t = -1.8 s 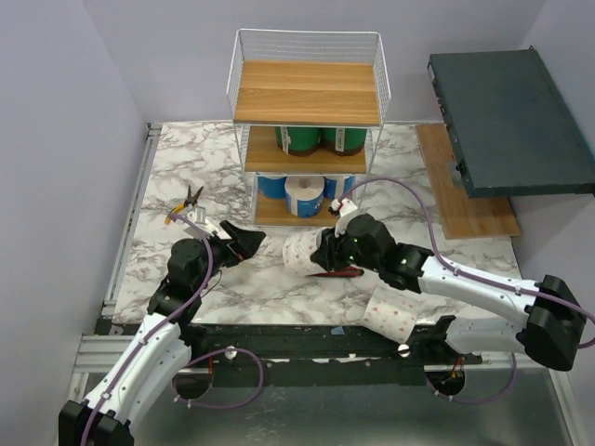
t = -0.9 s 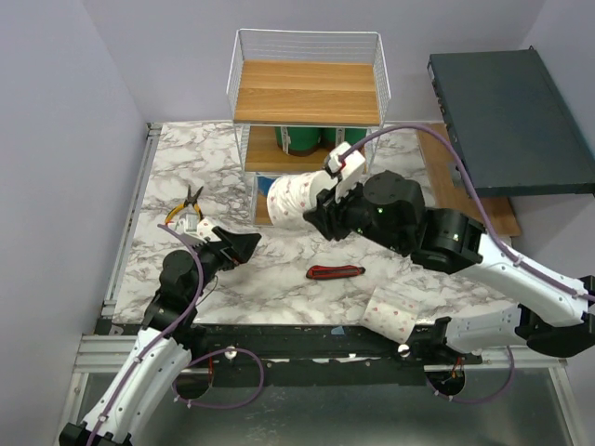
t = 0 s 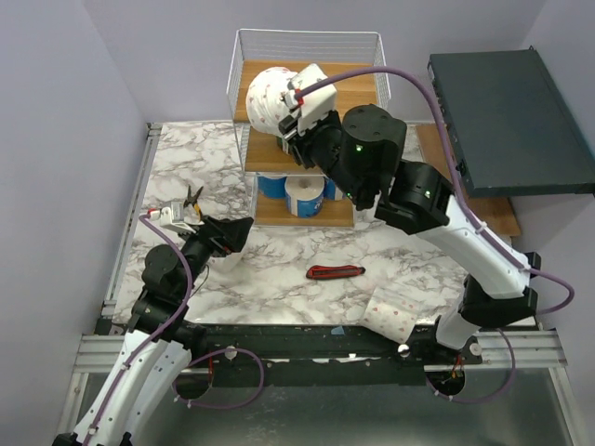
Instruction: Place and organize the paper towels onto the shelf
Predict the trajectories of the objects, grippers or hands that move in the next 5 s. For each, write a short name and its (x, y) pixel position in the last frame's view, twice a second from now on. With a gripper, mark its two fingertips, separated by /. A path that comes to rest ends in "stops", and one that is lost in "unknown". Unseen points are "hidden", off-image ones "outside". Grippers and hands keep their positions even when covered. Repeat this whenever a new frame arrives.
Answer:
white dotted paper towel roll: (282, 101) (283, 93) (294, 113) (304, 205) (286, 267) (272, 279) stops
robot's left gripper: (229, 220)/(251, 217) (227, 219)/(249, 216) (224, 214)/(247, 211) (207, 212)/(232, 209) (208, 222)/(234, 218) (209, 224)/(234, 219) (210, 226)/(235, 221) (212, 229)/(237, 223) stops
robot's right gripper: (283, 123)/(295, 114) (274, 115)/(286, 106) (281, 124)/(292, 115) (313, 214)/(321, 205) (293, 279)/(297, 269) (284, 299)/(286, 289) (281, 312)/(287, 284) (278, 289)/(294, 259) (275, 277)/(296, 264) (273, 276)/(292, 266) (281, 277)/(287, 273)

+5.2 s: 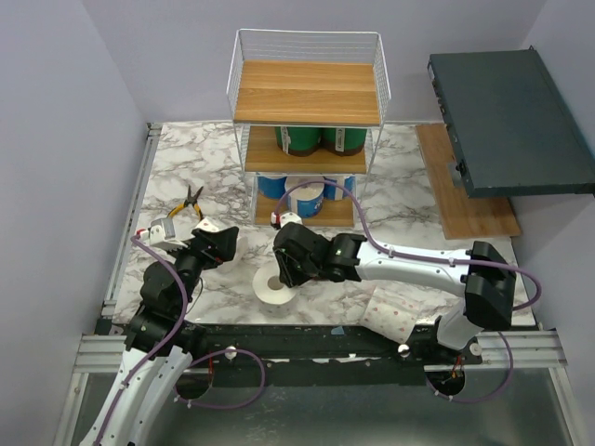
white dotted paper towel roll: (274, 282) (276, 211) (291, 149) (300, 96) (291, 77) (281, 70) (275, 70) (272, 72) stops
robot's left gripper: (211, 233)/(235, 227) (212, 233)/(236, 227) (216, 233)/(239, 226) (220, 231)/(243, 224) (222, 229)/(244, 222) (222, 228)/(245, 221) (223, 228)/(245, 221) (223, 228)/(245, 221) (220, 216)/(243, 210) (215, 184)/(238, 181) (217, 147)/(241, 151)
robot's right gripper: (283, 277)/(290, 274) (294, 204)/(303, 204) (330, 127)/(340, 129) (317, 97)/(327, 99) (312, 76)/(322, 80) (297, 73)/(306, 77) (294, 72)/(304, 76) (288, 70)/(307, 78) (290, 72)/(301, 76) (288, 70)/(303, 76) (286, 65)/(302, 73)

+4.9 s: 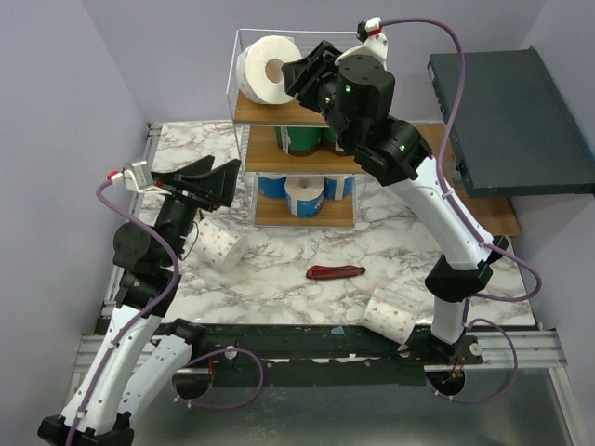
robot's left gripper: (214, 157)/(238, 159) (233, 130)/(266, 150) (225, 114)/(268, 138) (238, 95)/(282, 121) (248, 73)/(291, 98) (244, 57)/(289, 79) (244, 47)/(287, 68) (244, 34)/(285, 53) (236, 17)/(278, 35) (244, 19)/(283, 36) (246, 21)/(284, 38)
robot's right gripper: (286, 66)/(302, 73) (287, 64)/(302, 71) (288, 63)/(303, 70) (289, 66)/(304, 74) (288, 67)/(303, 74) (286, 68)/(302, 76) (290, 65)/(307, 73) (300, 71)/(317, 80) (314, 87)/(330, 95) (305, 85)/(327, 94) (308, 74)/(334, 85)

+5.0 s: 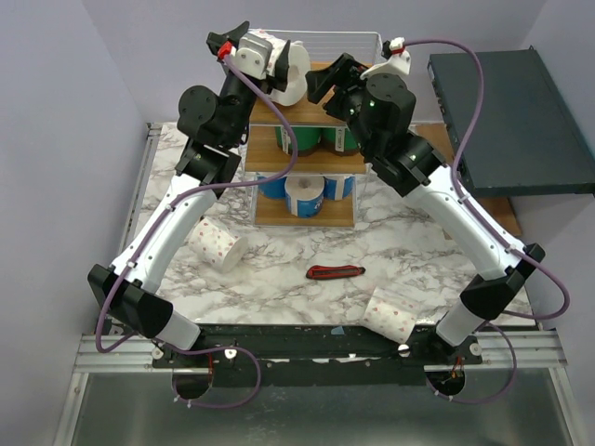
white dotted paper towel roll: (276, 69) (276, 68) (276, 68) (276, 68) (276, 71) (292, 50) (302, 64) (313, 88) (311, 95) (308, 95) (311, 91)
robot's left gripper: (246, 21)/(284, 38) (249, 27)/(286, 43) (250, 28)/(287, 45) (250, 30)/(287, 47) (246, 32)/(284, 49) (201, 41)/(254, 56) (214, 89)/(263, 117) (218, 108)/(264, 140) (275, 125)/(304, 160) (283, 104)/(313, 133) (284, 92)/(315, 118)
robot's right gripper: (309, 74)/(334, 85) (297, 78)/(323, 85) (293, 75)/(319, 80) (292, 79)/(307, 79) (296, 81)/(304, 81) (315, 66)/(322, 68) (328, 75)/(334, 79) (338, 102)/(345, 108) (336, 107)/(341, 113) (331, 107)/(337, 113) (334, 102)/(339, 108)

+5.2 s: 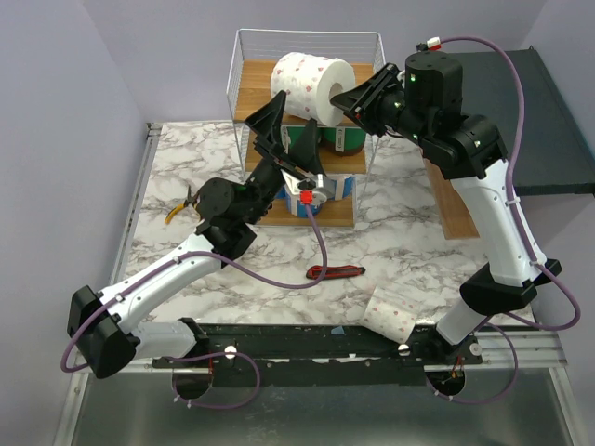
white dotted paper towel roll: (312, 89) (307, 92) (304, 90) (302, 84) (296, 75) (280, 66) (261, 61) (261, 61) (261, 61) (261, 59) (261, 53)
robot's left gripper: (286, 92)/(316, 119) (295, 107)/(322, 135) (300, 94)/(327, 122) (300, 89)/(328, 115) (288, 78)/(321, 102) (267, 65)/(306, 87) (259, 63)/(300, 84) (209, 48)/(226, 52) (271, 83)/(271, 83) (276, 82)/(276, 82) (276, 73)/(276, 73)
robot's right gripper: (334, 102)/(340, 108) (329, 104)/(334, 110) (325, 104)/(331, 110) (325, 99)/(335, 110) (320, 96)/(343, 120) (335, 97)/(355, 119) (348, 131)/(370, 142) (356, 168)/(376, 168) (364, 193)/(372, 192) (367, 193)/(378, 192) (369, 195)/(382, 194)

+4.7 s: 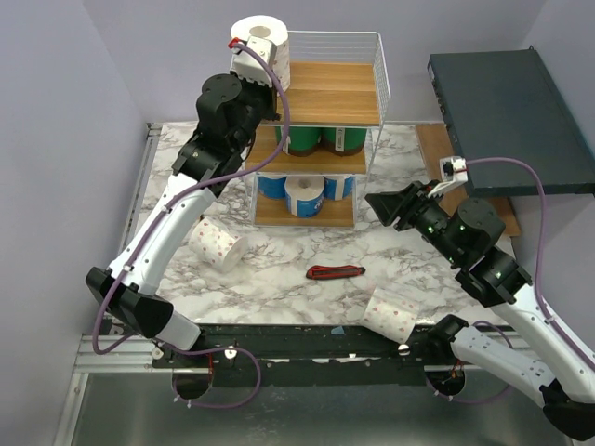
robot's left gripper: (276, 79)/(276, 79) (275, 70)/(275, 70) (263, 75)/(282, 82) (224, 130)/(259, 142) (294, 249)/(317, 266) (346, 277)/(354, 292) (366, 289)/(369, 293) (359, 291)/(368, 299) (369, 306)/(377, 314) (369, 310)/(379, 318) (374, 312)/(381, 318)
robot's right gripper: (368, 194)/(380, 192) (371, 195)/(384, 194) (367, 198)/(394, 199) (376, 205)/(405, 213) (381, 227)/(408, 239) (383, 234)/(408, 247) (385, 235)/(410, 248) (387, 247)/(412, 265) (396, 246)/(418, 267) stops

